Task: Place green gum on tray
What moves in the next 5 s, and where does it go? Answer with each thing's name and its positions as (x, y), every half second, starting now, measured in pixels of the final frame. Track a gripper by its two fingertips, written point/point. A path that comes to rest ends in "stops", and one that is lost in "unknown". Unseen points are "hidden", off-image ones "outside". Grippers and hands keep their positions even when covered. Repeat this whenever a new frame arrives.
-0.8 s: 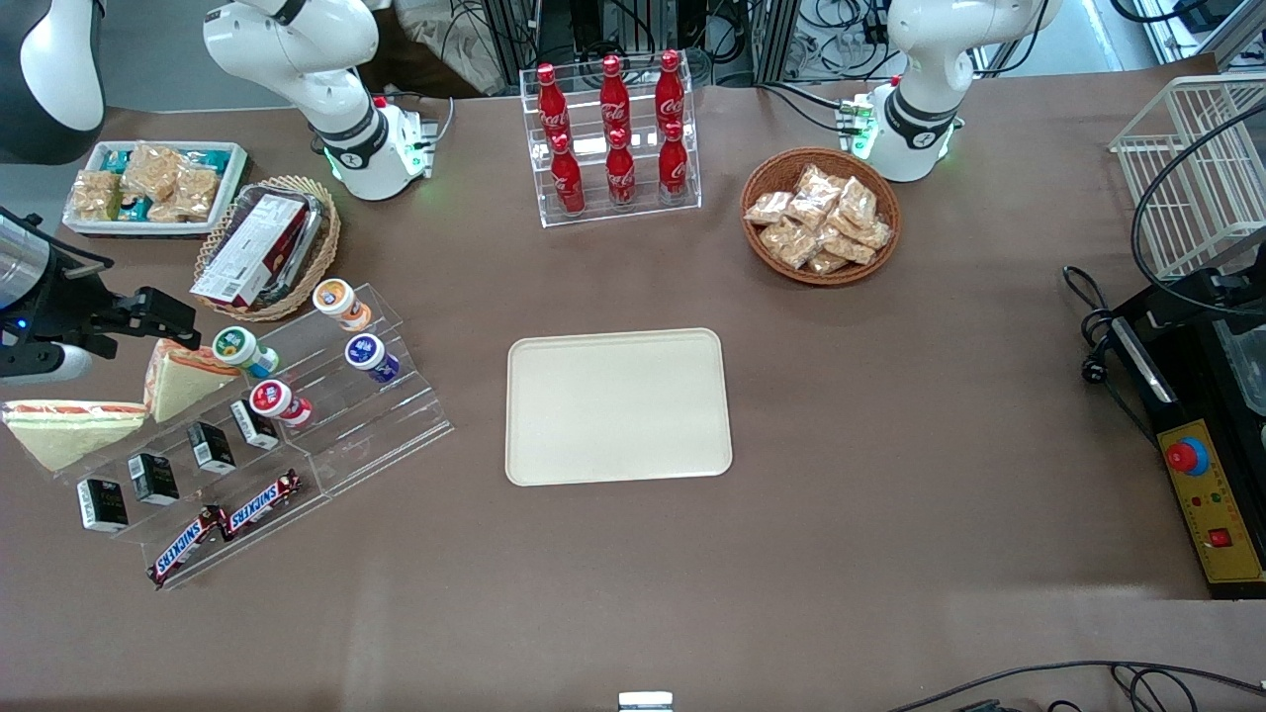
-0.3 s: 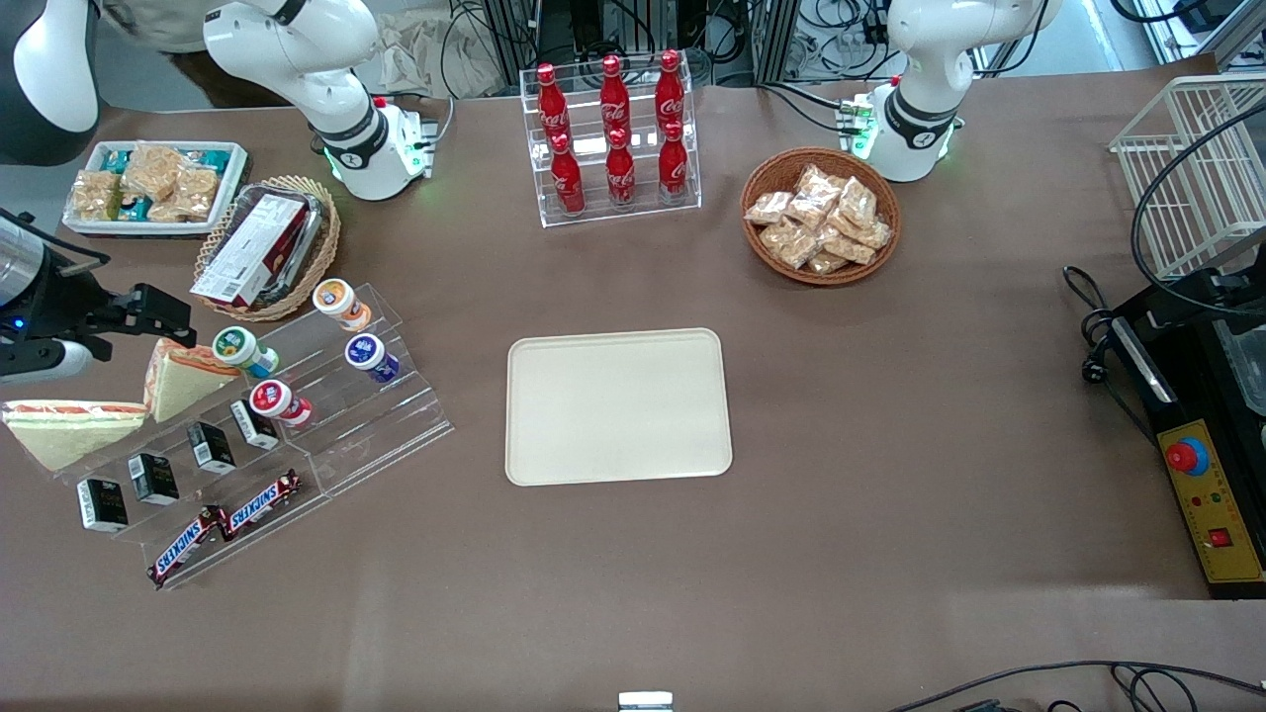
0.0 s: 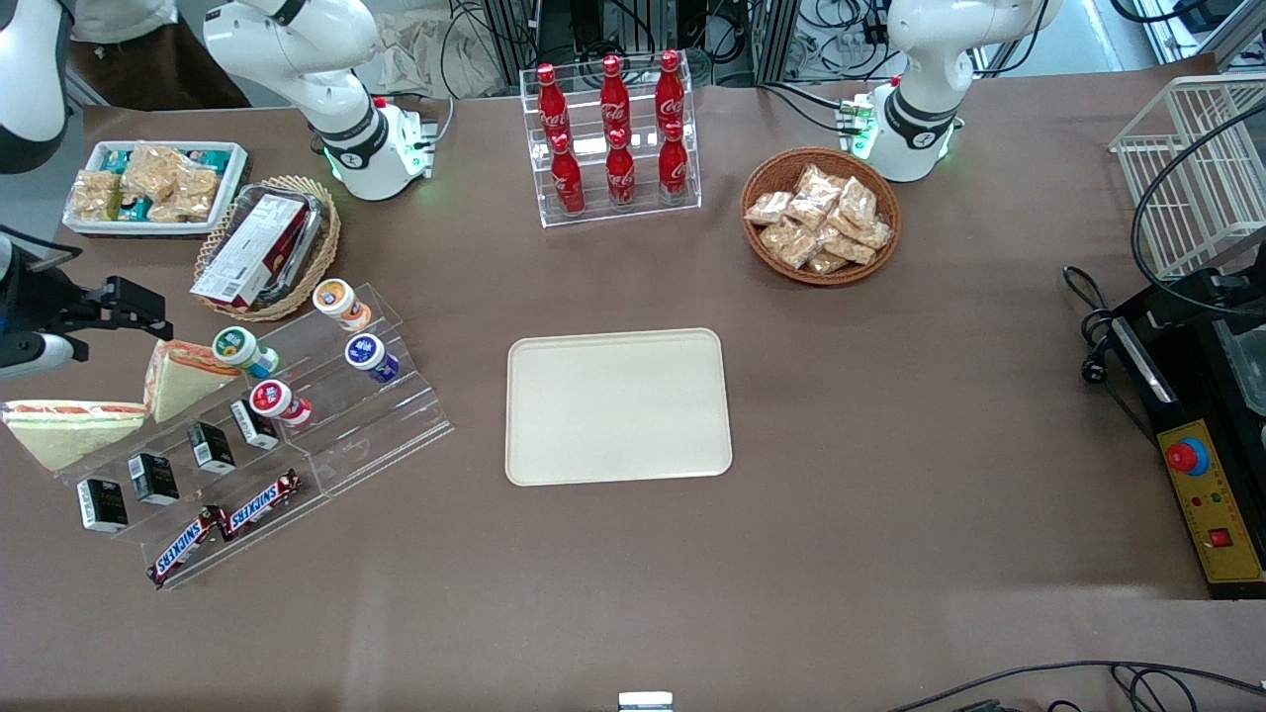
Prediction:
green gum bottle: (245, 352) (245, 352) (245, 352) (247, 352) (250, 352) (227, 344) (194, 313) (298, 304) (436, 317) (522, 362) (534, 370)
gripper: (93, 352)/(169, 334) (134, 347)/(201, 327) (189, 351)/(247, 334) (214, 352)/(270, 336) (233, 351)/(268, 341) (220, 350)/(254, 340) (152, 309)/(193, 297) (293, 281)/(335, 279) (440, 305)/(477, 311) (512, 351)/(543, 359) (528, 367)/(556, 376)

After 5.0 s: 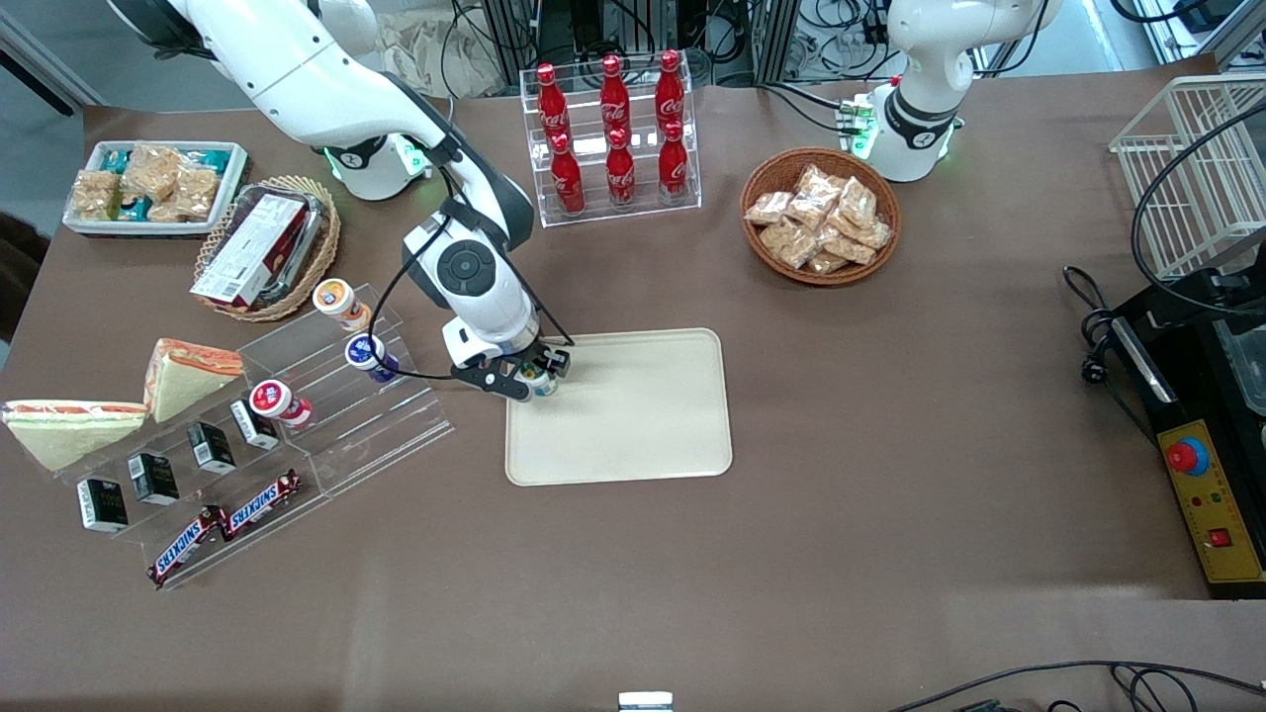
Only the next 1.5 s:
gripper: (528, 367)/(556, 376) (518, 361)/(563, 377) (481, 347)/(537, 361) (353, 309)/(426, 314)

